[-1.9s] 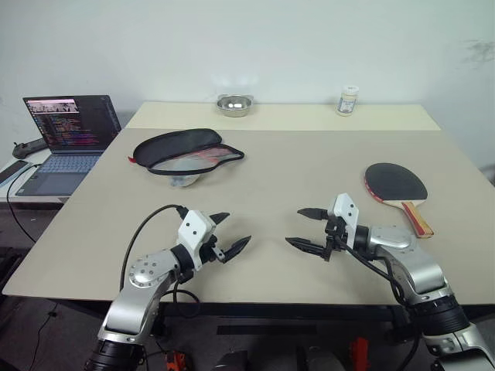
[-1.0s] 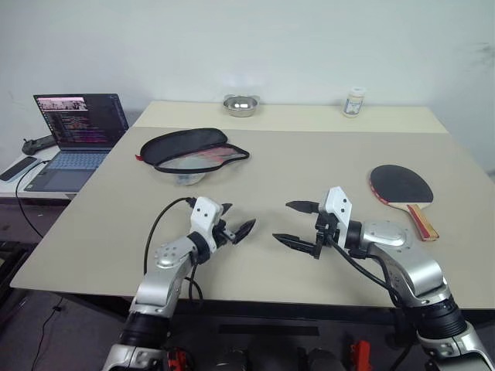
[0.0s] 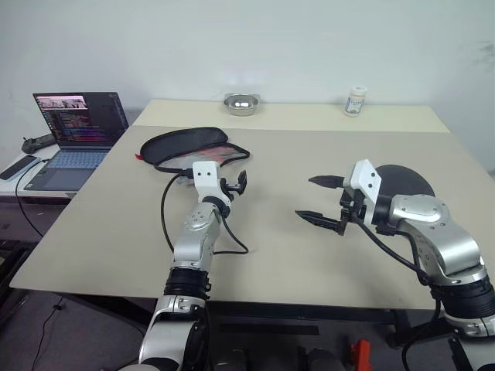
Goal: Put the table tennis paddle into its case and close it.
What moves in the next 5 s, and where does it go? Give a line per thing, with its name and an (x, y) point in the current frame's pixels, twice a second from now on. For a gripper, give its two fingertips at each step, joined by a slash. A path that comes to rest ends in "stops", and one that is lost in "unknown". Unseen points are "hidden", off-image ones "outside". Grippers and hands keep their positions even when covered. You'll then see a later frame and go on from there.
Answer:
black and red paddle case: (193, 150) (192, 150) (192, 149) (196, 150) (202, 151) (249, 169) (271, 179) (268, 175) (233, 168) (223, 168) (221, 170)
blue and white plush keychain: (189, 171) hidden hidden hidden hidden (217, 173) (225, 166) (230, 176) (199, 178) (188, 178) (187, 179)
left gripper: (217, 169)/(244, 170) (208, 162)/(234, 167) (200, 156)/(224, 165) (203, 163)/(219, 169) (213, 169)/(220, 173) (240, 197)/(243, 201) (244, 202)/(246, 205) (241, 198)/(241, 202) (215, 187)/(213, 198) (206, 174)/(202, 202) (197, 189)/(195, 222)
right gripper: (308, 179)/(295, 211) (309, 178)/(296, 208) (311, 176)/(297, 204) (308, 170)/(295, 204) (308, 167)/(294, 201) (309, 167)/(296, 202) (316, 169)/(302, 204) (314, 172)/(300, 207) (311, 178)/(298, 213) (310, 181)/(297, 215) (308, 184)/(296, 218)

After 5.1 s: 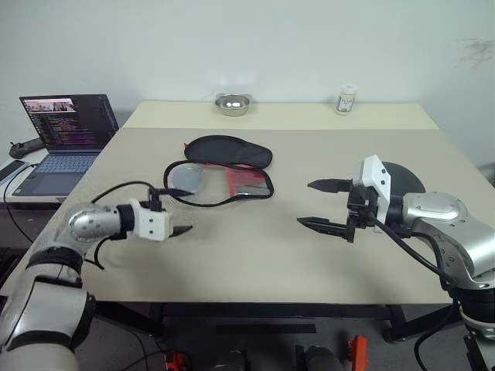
black and red paddle case: (220, 170) (219, 171) (217, 171) (213, 172) (208, 169) (203, 163) (212, 162) (257, 157) (246, 167) (234, 167) (218, 161)
table tennis paddle: (397, 192) (395, 192) (392, 191) (389, 189) (384, 187) (378, 185) (380, 185) (381, 185) (378, 185) (384, 188) (384, 188)
blue and white plush keychain: (186, 179) (185, 179) (183, 180) (179, 181) (173, 183) (168, 184) (175, 183) (209, 174) (204, 165) (200, 170) (191, 159)
left gripper: (195, 193)/(193, 226) (210, 184)/(221, 215) (199, 168)/(216, 198) (170, 163)/(188, 186) (167, 162)/(185, 184) (171, 162)/(189, 184) (179, 163)/(195, 185) (200, 162)/(217, 185) (209, 160)/(224, 184) (200, 154)/(217, 179) (190, 142)/(207, 167)
right gripper: (307, 185)/(296, 219) (307, 184)/(294, 217) (290, 185)/(279, 214) (264, 187)/(258, 207) (249, 187)/(246, 199) (239, 185)/(237, 189) (251, 180)/(248, 184) (298, 166)/(296, 169) (282, 190)/(279, 194) (266, 190)/(264, 194) (233, 188)/(230, 192)

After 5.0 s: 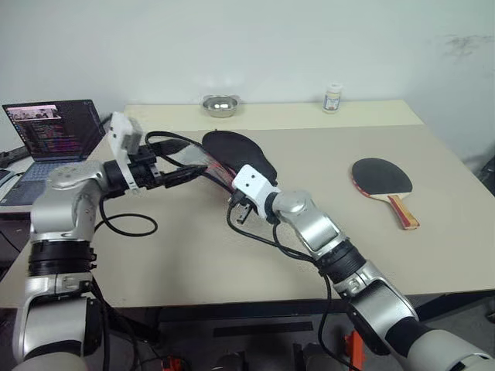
black and red paddle case: (218, 161) (212, 165) (206, 169) (201, 172) (202, 172) (203, 171) (203, 170) (200, 168) (234, 182) (247, 187) (247, 187)
blue and white plush keychain: (191, 159) (187, 159) (186, 160) (186, 160) (186, 159) (189, 158) (190, 158) (190, 157) (208, 160) (215, 160) (214, 160)
left gripper: (190, 142)/(207, 167) (177, 138)/(196, 161) (173, 141)/(193, 164) (169, 150)/(189, 175) (221, 168)/(231, 188) (238, 178)/(247, 196) (242, 183)/(251, 196) (241, 179)/(244, 183) (267, 201)/(270, 206) (277, 209)/(282, 216) (275, 196)/(284, 220)
right gripper: (233, 188)/(230, 192) (234, 187)/(230, 194) (241, 182)/(235, 192) (251, 179)/(244, 190) (289, 188)/(276, 206) (306, 186)/(292, 207) (308, 184)/(293, 204) (313, 184)/(299, 202) (320, 185)/(306, 204) (323, 187)/(307, 206) (324, 187)/(309, 205)

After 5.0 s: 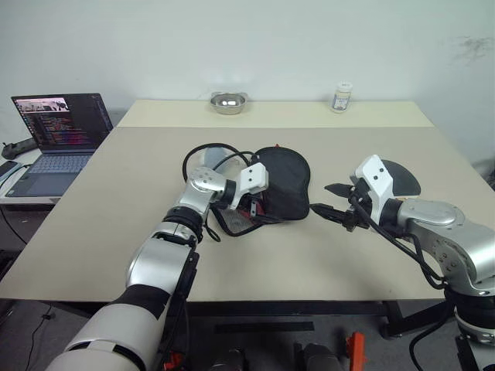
black and red paddle case: (247, 187) (242, 188) (244, 187) (241, 188) (238, 183) (265, 170) (282, 179) (278, 181) (280, 182) stops
table tennis paddle: (393, 189) (385, 188) (389, 189) (384, 187) (384, 187) (384, 187) (381, 185) (381, 185) (383, 186) stops
blue and white plush keychain: (214, 160) (208, 161) (210, 160) (207, 161) (203, 161) (228, 153) (242, 160) (242, 161) (244, 160) (248, 160) (248, 160)
left gripper: (275, 196)/(284, 220) (218, 157)/(231, 179) (195, 154)/(213, 175) (190, 155)/(209, 175) (189, 152)/(209, 174) (200, 149)/(217, 172) (210, 151)/(225, 175) (212, 151)/(227, 175) (235, 153)/(248, 180) (259, 163)/(269, 193) (252, 162)/(261, 191)
right gripper: (324, 187)/(309, 205) (320, 178)/(303, 189) (295, 175)/(280, 191) (290, 182)/(278, 197) (286, 182)/(282, 187) (306, 175)/(302, 179) (327, 181)/(325, 185) (327, 180)/(322, 185) (372, 169)/(355, 186) (400, 181)/(380, 201) (397, 189)/(380, 202)

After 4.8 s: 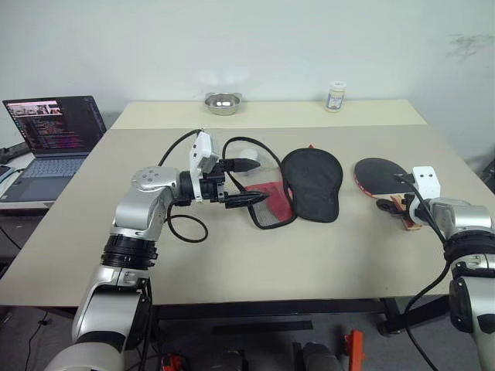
black and red paddle case: (284, 182) (284, 182) (286, 182) (284, 182) (283, 182) (285, 182) (290, 182) (300, 182) (310, 182) (318, 183) (317, 183)
table tennis paddle: (387, 188) (387, 184) (339, 152) (318, 168) (317, 173) (317, 176) stops
left gripper: (261, 165)/(269, 195) (239, 158)/(250, 186) (228, 151)/(241, 180) (219, 151)/(233, 180) (215, 154)/(228, 182) (208, 168)/(223, 192) (216, 178)/(229, 197) (242, 170)/(250, 183) (268, 162)/(272, 168) (268, 149)/(268, 152) (250, 137)/(251, 141)
right gripper: (398, 185)/(376, 202) (396, 193)/(386, 201) (346, 170)/(339, 175) (324, 186)/(316, 191) (321, 190)/(312, 194) (328, 184)/(314, 200) (341, 183)/(324, 208) (358, 177)/(338, 199) (374, 171)/(351, 190) (372, 168)/(349, 187) (351, 173)/(332, 192)

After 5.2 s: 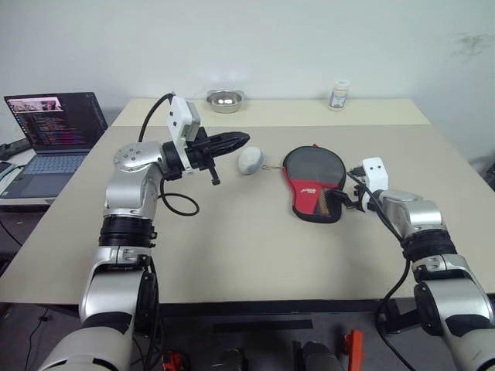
black and red paddle case: (314, 182) (310, 182) (292, 197) (274, 213) (280, 234) (293, 237) (295, 238) (297, 243) (292, 241) stops
table tennis paddle: (316, 178) (312, 177) (293, 192) (275, 207) (281, 227) (294, 230) (295, 232) (298, 235) (292, 233) stops
blue and white plush keychain: (251, 160) (247, 162) (241, 163) (235, 164) (247, 176) (253, 184) stops
left gripper: (249, 135)/(250, 138) (247, 138)/(247, 141) (235, 174)/(236, 177) (224, 210)/(224, 213) (228, 236)/(228, 240) (233, 241)/(233, 245) (234, 239)/(234, 243) (237, 234)/(237, 238) (236, 229)/(236, 232) (220, 185)/(228, 196) (238, 168)/(254, 186)
right gripper: (345, 175)/(327, 192) (325, 188)/(320, 192) (306, 205)/(302, 210) (287, 223)/(284, 228) (292, 245)/(290, 250) (311, 247)/(309, 251) (313, 247)/(311, 252) (317, 254)/(315, 261) (316, 199)/(302, 225) (288, 220)/(274, 242) (283, 217)/(267, 239)

